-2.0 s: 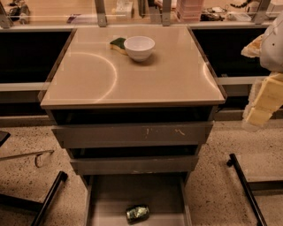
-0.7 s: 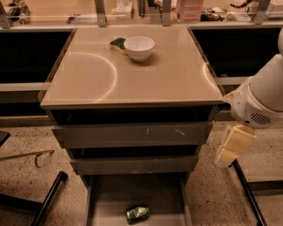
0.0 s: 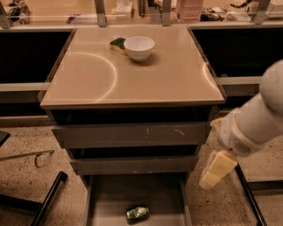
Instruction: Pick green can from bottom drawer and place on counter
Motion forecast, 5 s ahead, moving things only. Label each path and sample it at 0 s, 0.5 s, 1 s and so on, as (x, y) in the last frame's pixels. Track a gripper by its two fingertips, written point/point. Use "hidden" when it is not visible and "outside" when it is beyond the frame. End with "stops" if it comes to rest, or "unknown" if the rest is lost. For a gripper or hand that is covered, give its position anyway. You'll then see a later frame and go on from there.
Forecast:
robot gripper: (204, 186)/(211, 124) (189, 202)/(200, 145) (181, 200)/(195, 146) (172, 204)/(188, 154) (157, 211)/(178, 168) (156, 214)/(177, 170) (149, 224)/(168, 179) (143, 224)/(161, 182) (140, 224)/(158, 185) (136, 224)/(148, 194) (134, 224)/(144, 197)

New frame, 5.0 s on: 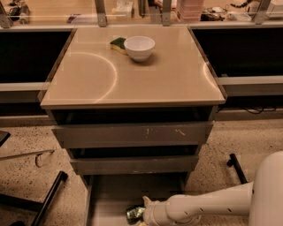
robot gripper: (134, 224)/(144, 197) (133, 224)/(145, 194) (130, 224)/(145, 188) (126, 224)/(143, 190) (126, 224)/(142, 192) (126, 224)/(142, 194) (123, 224)/(139, 192) (122, 224)/(139, 192) (122, 224)/(139, 194) (125, 224)/(140, 196) (125, 219)/(134, 201)

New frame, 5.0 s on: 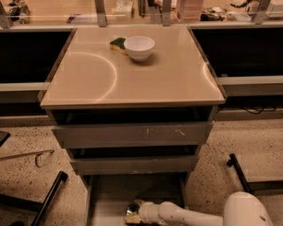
green can: (138, 213) (140, 209) (141, 204) (143, 202) (144, 201) (138, 198) (132, 193) (133, 188) (135, 181) (131, 163) (129, 151)
robot gripper: (125, 219)/(134, 201) (127, 214)/(136, 197) (129, 209)/(137, 193) (131, 205)/(138, 190) (131, 204)/(138, 188) (123, 202)/(132, 185) (114, 198)/(124, 178) (115, 194)/(125, 174) (115, 187)/(126, 166) (109, 169)/(122, 144) (104, 157)/(118, 131)

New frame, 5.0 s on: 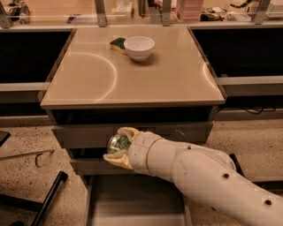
green can: (129, 151) (130, 146) (139, 111) (148, 76) (149, 71) (145, 62) (141, 58) (142, 68) (141, 73) (141, 76) (141, 76)
robot gripper: (104, 157)/(118, 131) (105, 153)/(119, 127) (115, 119)/(128, 92) (126, 85)/(138, 57) (127, 79)/(139, 52) (124, 71)/(137, 42) (122, 66)/(135, 39) (124, 74)/(133, 52) (124, 79)/(132, 58) (124, 81)/(131, 61) (124, 81)/(131, 61)

